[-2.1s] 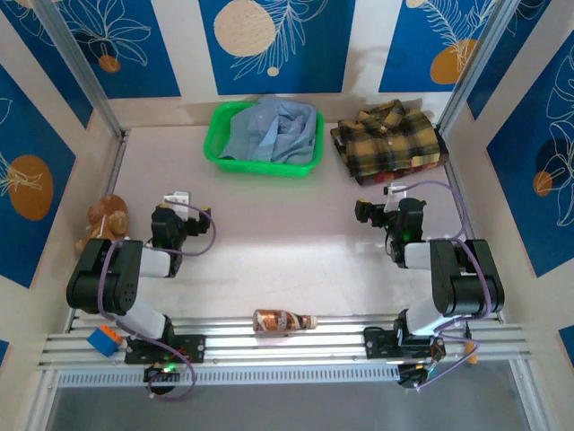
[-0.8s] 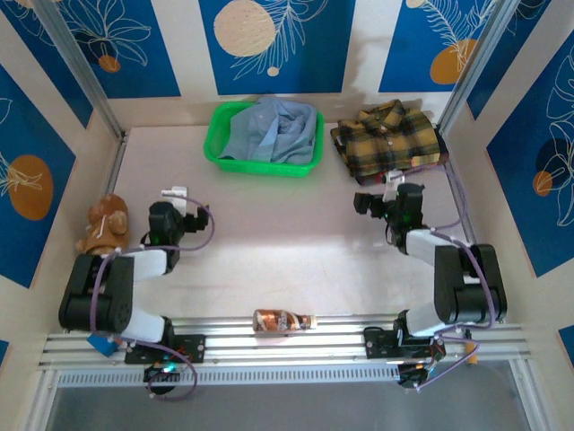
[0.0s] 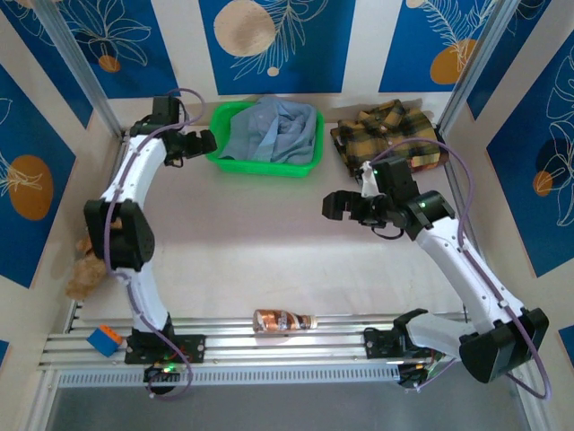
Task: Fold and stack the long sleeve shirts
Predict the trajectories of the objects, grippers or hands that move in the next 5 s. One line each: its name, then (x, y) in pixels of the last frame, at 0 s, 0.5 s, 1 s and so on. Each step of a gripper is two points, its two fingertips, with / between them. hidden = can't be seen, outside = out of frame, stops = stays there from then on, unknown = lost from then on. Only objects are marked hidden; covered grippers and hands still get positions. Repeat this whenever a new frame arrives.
light blue long sleeve shirt: (273, 134) (273, 134) (267, 171) (262, 208) (256, 196) (299, 185) (354, 228) (341, 236) (333, 231) (330, 234) (324, 232)
green plastic basket: (264, 139) (264, 139) (261, 175) (258, 212) (239, 213) (203, 185) (166, 163) (152, 164) (155, 167) (153, 166) (148, 165)
robot's left gripper: (183, 156)/(212, 148) (201, 158)/(221, 150) (208, 178)/(213, 176) (204, 252)/(208, 248) (197, 265)/(199, 260) (173, 227)/(173, 222) (154, 209)/(153, 204) (150, 221)/(147, 196) (154, 165)/(162, 134) (218, 176)/(225, 169) (205, 157)/(214, 150)
robot's right gripper: (326, 209)/(355, 214) (306, 203)/(336, 208) (295, 186)/(325, 190) (255, 191)/(282, 192) (252, 214)/(253, 214) (327, 133)/(328, 133) (344, 220)/(345, 221) (317, 211)/(318, 211) (313, 210)/(314, 211) (307, 214)/(308, 215) (299, 212)/(300, 212)

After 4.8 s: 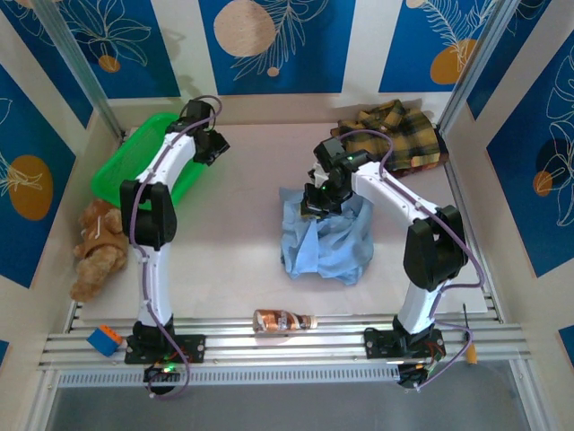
light blue long sleeve shirt: (327, 234) (318, 229) (309, 223) (306, 221) (307, 220) (307, 220) (303, 214) (299, 206) (299, 207) (300, 210) (300, 212)
green plastic basket: (151, 165) (145, 165) (139, 165) stops
robot's left gripper: (216, 158)/(224, 150) (192, 157)/(204, 148) (210, 157)/(229, 141) (252, 204)/(275, 200) (268, 235)/(287, 236) (277, 245)/(286, 245) (269, 227)/(270, 227) (223, 162)/(224, 161) (179, 94)/(180, 94) (151, 73)/(152, 72) (187, 168)/(188, 168)
robot's right gripper: (304, 216)/(305, 216) (287, 206)/(289, 207) (284, 183)/(308, 189) (342, 255)/(361, 265) (333, 263)/(348, 272) (330, 261)/(341, 267) (337, 247)/(337, 248) (371, 195)/(371, 195) (391, 138)/(391, 138) (392, 108)/(393, 109) (338, 162)/(358, 171)

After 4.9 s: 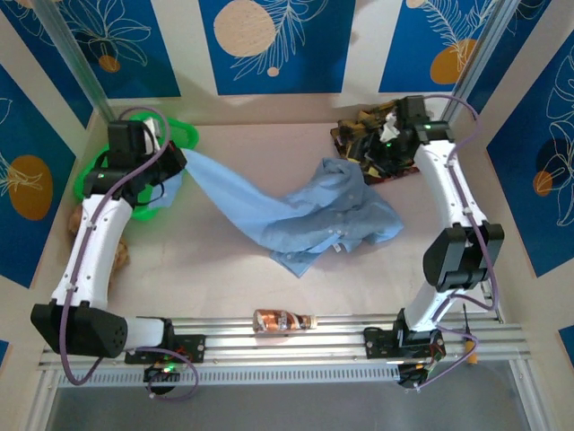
light blue long sleeve shirt: (300, 212) (298, 211) (294, 210) (287, 207) (262, 187) (271, 194) (290, 208) (301, 216) stops
robot's left gripper: (182, 157)/(183, 157) (186, 173)/(187, 172) (182, 174)/(183, 174) (178, 175)/(178, 175) (134, 88)/(135, 87) outside (210, 21)/(211, 20) (217, 120)/(249, 112) (197, 254)/(223, 250) (210, 261)/(224, 258) (219, 228)/(220, 228)
robot's right gripper: (350, 159)/(366, 169) (301, 244)/(322, 237) (298, 255)/(315, 242) (311, 236)/(312, 235) (299, 184)/(299, 184) (255, 153)/(255, 152) (355, 159)/(356, 159) (383, 164)/(398, 180) (363, 225)/(384, 238) (359, 239)/(378, 252) (339, 256)/(359, 267)

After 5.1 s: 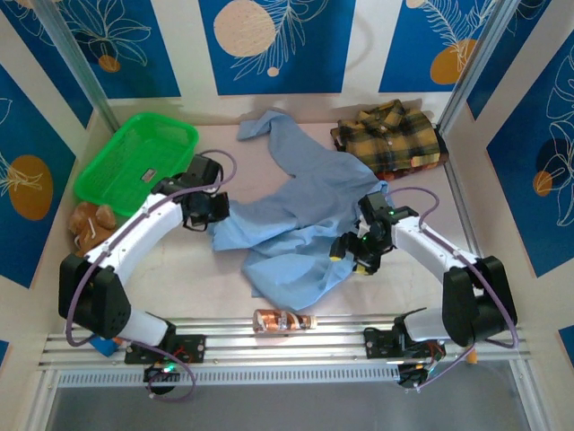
light blue long sleeve shirt: (301, 214) (292, 207) (290, 203) (292, 201) (295, 205) stops
robot's left gripper: (220, 215)/(221, 214) (212, 145)/(213, 145) (210, 113)/(211, 113) (205, 100)/(210, 98) (198, 123)/(223, 112) (212, 253)/(225, 247) (226, 249)/(237, 243) (227, 248)/(239, 242) (225, 254)/(233, 249) (234, 248)/(242, 243) (237, 248)/(244, 244)
robot's right gripper: (334, 259)/(354, 268) (345, 267)/(345, 267) (367, 259)/(367, 259) (382, 247)/(383, 247) (393, 236)/(393, 236) (393, 236)/(393, 236) (390, 237)/(391, 237) stops

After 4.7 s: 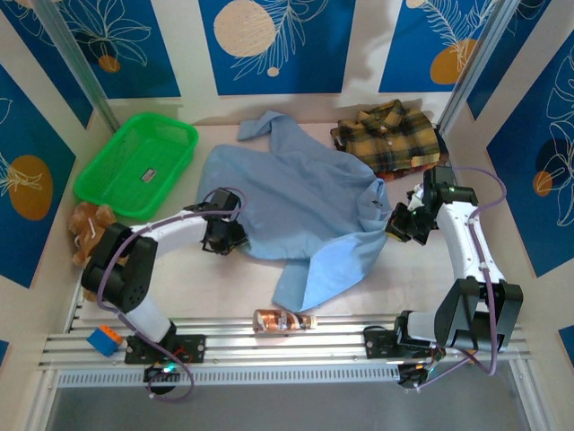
light blue long sleeve shirt: (296, 207) (296, 207) (295, 207) (294, 210) (292, 215) (290, 219) (291, 217) (294, 211) (295, 209) (293, 211) (289, 214)
robot's left gripper: (237, 247)/(243, 243) (238, 249)/(244, 245) (239, 247)/(239, 246) (221, 250)/(222, 249) (208, 268)/(220, 266) (187, 282)/(209, 274) (203, 273)/(216, 265) (205, 231)/(219, 223) (198, 206)/(218, 196) (213, 237)/(233, 228) (196, 268)/(217, 257)
robot's right gripper: (388, 233)/(388, 233) (389, 232)/(389, 233) (387, 233)/(388, 233) (389, 232)/(389, 232) (390, 233)/(391, 233) (392, 230)/(392, 230) (393, 233)/(393, 233) (398, 237)/(398, 237) (394, 246)/(405, 253) (374, 193)/(389, 201) (366, 196)/(382, 202)

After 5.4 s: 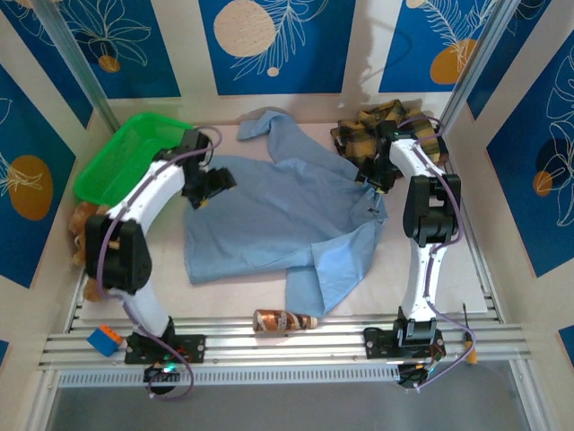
light blue long sleeve shirt: (285, 216) (281, 216) (272, 210) stops
robot's left gripper: (209, 203)/(231, 190) (211, 210)/(230, 198) (196, 205)/(216, 192) (192, 189)/(215, 171) (182, 256)/(205, 235) (179, 282)/(199, 258) (176, 291)/(195, 266) (180, 281)/(191, 263) (184, 272)/(185, 271) (178, 265)/(179, 265) (174, 256)/(174, 255)
robot's right gripper: (362, 183)/(377, 189) (360, 186)/(361, 186) (359, 157)/(359, 157) (354, 162)/(371, 168) (350, 250)/(365, 257) (352, 251)/(364, 257) (354, 249)/(356, 250) (357, 252)/(358, 252) (359, 258)/(359, 258) (362, 273)/(362, 273) (358, 226)/(358, 226)

